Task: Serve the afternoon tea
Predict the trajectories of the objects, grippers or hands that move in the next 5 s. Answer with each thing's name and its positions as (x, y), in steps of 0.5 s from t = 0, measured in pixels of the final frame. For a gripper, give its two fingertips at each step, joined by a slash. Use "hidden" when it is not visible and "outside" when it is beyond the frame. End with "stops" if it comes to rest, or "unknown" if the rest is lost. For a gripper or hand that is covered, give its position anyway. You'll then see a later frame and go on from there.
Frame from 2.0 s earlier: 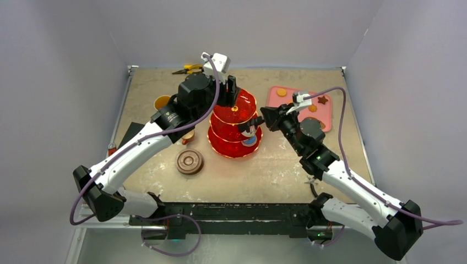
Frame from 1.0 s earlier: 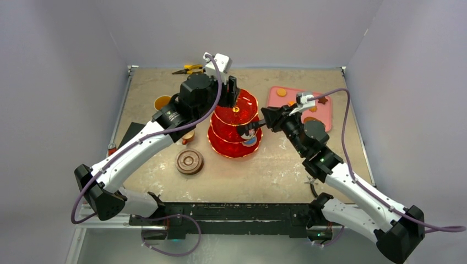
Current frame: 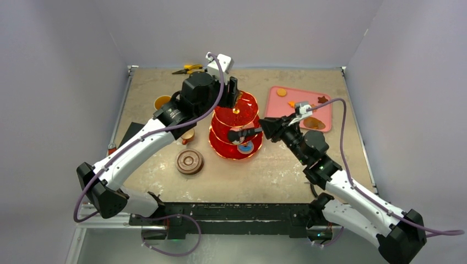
black-tipped metal tongs: (244, 133) (243, 134) (242, 134) (243, 136) (243, 137) (242, 138) (240, 138) (241, 150) (244, 172) (247, 200) (247, 200)
round orange-topped bun: (236, 136) (233, 135) (231, 134) (231, 134) (231, 133) (229, 132) (228, 131) (225, 145) (223, 170) (225, 211) (225, 211)
robot's left gripper: (226, 86)/(239, 91) (231, 87)/(241, 91) (234, 87)/(239, 89) (236, 86)/(238, 87) (236, 86)/(239, 87) (236, 86)/(239, 87) (236, 86)/(239, 87) (237, 86)/(239, 87) (237, 85)/(239, 86) (237, 82)/(239, 83) (226, 80)/(228, 81)
robot's right gripper: (259, 119)/(264, 118) (259, 122)/(266, 120) (259, 130)/(266, 127) (260, 135)/(267, 132) (259, 141)/(265, 138) (260, 143)/(263, 141) (257, 144)/(262, 142) (254, 144)/(259, 143) (249, 145)/(255, 143) (242, 166)/(252, 161) (240, 186)/(251, 181)

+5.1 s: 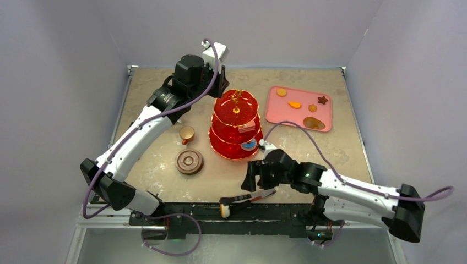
black-tipped metal tongs: (247, 200) (244, 191) (243, 192) (243, 192) (244, 192) (241, 185) (238, 177) (238, 168) (246, 163) (244, 170) (240, 166)
round orange-topped bun: (225, 211) (220, 191) (220, 192) (220, 193) (220, 193) (222, 177) (226, 157) (232, 139) (242, 134) (243, 142) (241, 138)
robot's left gripper: (226, 81)/(228, 83) (224, 82)/(226, 83) (223, 84)/(225, 85) (220, 79)/(222, 80) (217, 76)/(220, 77) (218, 76)/(220, 77) (216, 73)/(219, 74) (210, 78)/(213, 81) (209, 104)/(213, 108) (215, 133)/(219, 139) (222, 144)/(226, 148)
robot's right gripper: (242, 187)/(257, 184) (245, 193)/(263, 191) (234, 184)/(247, 175) (232, 186)/(240, 175) (229, 192)/(234, 184) (228, 181)/(228, 181) (236, 172)/(237, 172) (241, 150)/(242, 150) (250, 149)/(250, 149) (249, 155)/(249, 156) (242, 152)/(242, 152)

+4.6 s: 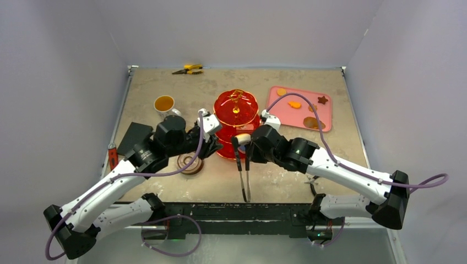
black-tipped metal tongs: (242, 168) (239, 165) (235, 163) (233, 160) (231, 154) (233, 156) (233, 157) (229, 156) (230, 155) (231, 154) (240, 162)
round orange-topped bun: (243, 139) (240, 138) (237, 136) (236, 135) (237, 134) (238, 138) (238, 139) (233, 137) stops
robot's left gripper: (220, 139)/(223, 144) (222, 146)/(226, 150) (226, 151)/(231, 155) (224, 146)/(232, 152) (226, 147)/(227, 147) (215, 142)/(216, 142) (222, 146)/(226, 149) (222, 150)/(227, 153) (224, 145)/(226, 147) (222, 143)/(224, 144) (223, 144)/(228, 148)
robot's right gripper: (247, 154)/(248, 154) (241, 152)/(242, 152) (241, 151)/(241, 152) (240, 149)/(240, 149) (239, 146)/(239, 146) (243, 150)/(243, 150) (242, 148)/(243, 148) (236, 149)/(237, 149) (239, 147)/(240, 147) (242, 145)/(242, 145) (246, 147)/(246, 147)

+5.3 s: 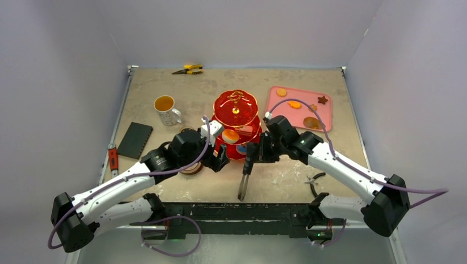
black-tipped metal tongs: (248, 170) (247, 159) (246, 149) (247, 144) (247, 143) (247, 140) (247, 138) (249, 124) (250, 115) (250, 114) (252, 110)
robot's left gripper: (216, 149)/(229, 160) (233, 152)/(241, 169) (252, 143)/(254, 161) (243, 123)/(247, 143) (251, 136)/(252, 149) (253, 139)/(253, 140) (256, 135)/(256, 138) (261, 111)/(261, 114) (261, 111)/(261, 113) (262, 107)/(261, 110) (262, 105)/(261, 108)
robot's right gripper: (253, 161)/(253, 161) (254, 150)/(255, 150) (252, 137)/(253, 137) (253, 134)/(253, 134) (252, 133)/(252, 133) (248, 134)/(251, 131) (250, 132)/(255, 126) (253, 149)/(255, 141) (253, 137)/(254, 133) (248, 129)/(250, 124) (242, 125)/(243, 121)

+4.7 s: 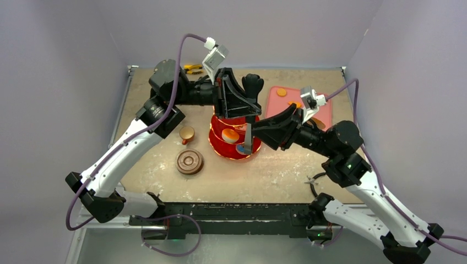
black-tipped metal tongs: (250, 112) (253, 109) (253, 107) (252, 106) (250, 103) (250, 98) (251, 90) (256, 80) (263, 74) (267, 75) (267, 78)
robot's left gripper: (262, 107)/(261, 109) (262, 99)/(261, 112) (254, 98)/(253, 116) (254, 102)/(252, 114) (257, 104)/(256, 111) (257, 112)/(256, 115) (257, 115)/(257, 115) (262, 107)/(262, 108) (270, 104)/(270, 104) (276, 106)/(276, 107) (277, 106)/(277, 107)
robot's right gripper: (250, 129)/(251, 123) (244, 123)/(244, 123) (252, 117)/(252, 117) (247, 118)/(247, 118) (241, 118)/(241, 118) (243, 110)/(243, 110) (242, 102)/(242, 102) (246, 92)/(246, 92) (249, 84)/(249, 84) (253, 87)/(253, 87) (253, 89)/(253, 89)

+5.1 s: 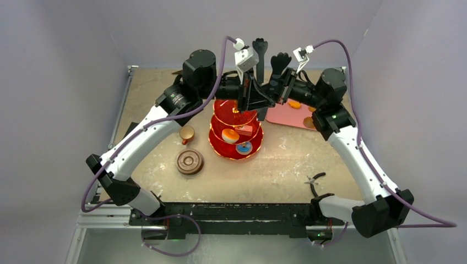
black-tipped metal tongs: (267, 78) (261, 80) (272, 86) (271, 78) (269, 76) (266, 80) (266, 81) (269, 67) (272, 55) (271, 68) (271, 66)
robot's left gripper: (277, 106)/(278, 107) (281, 103)/(282, 123) (258, 54)/(261, 94) (261, 99)/(250, 124) (264, 77)/(250, 87) (263, 73)/(251, 80) (259, 71)/(255, 74) (255, 61)/(253, 66) (251, 51)/(254, 58) (260, 75)/(262, 82) (264, 76)/(266, 83)
robot's right gripper: (253, 89)/(253, 89) (258, 90)/(258, 90) (276, 97)/(276, 97) (278, 77)/(278, 77) (279, 88)/(279, 88) (275, 90)/(275, 90) (267, 93)/(279, 90) (301, 54)/(326, 53) (294, 66)/(317, 57) (277, 72)/(297, 59) (277, 65)/(281, 63)

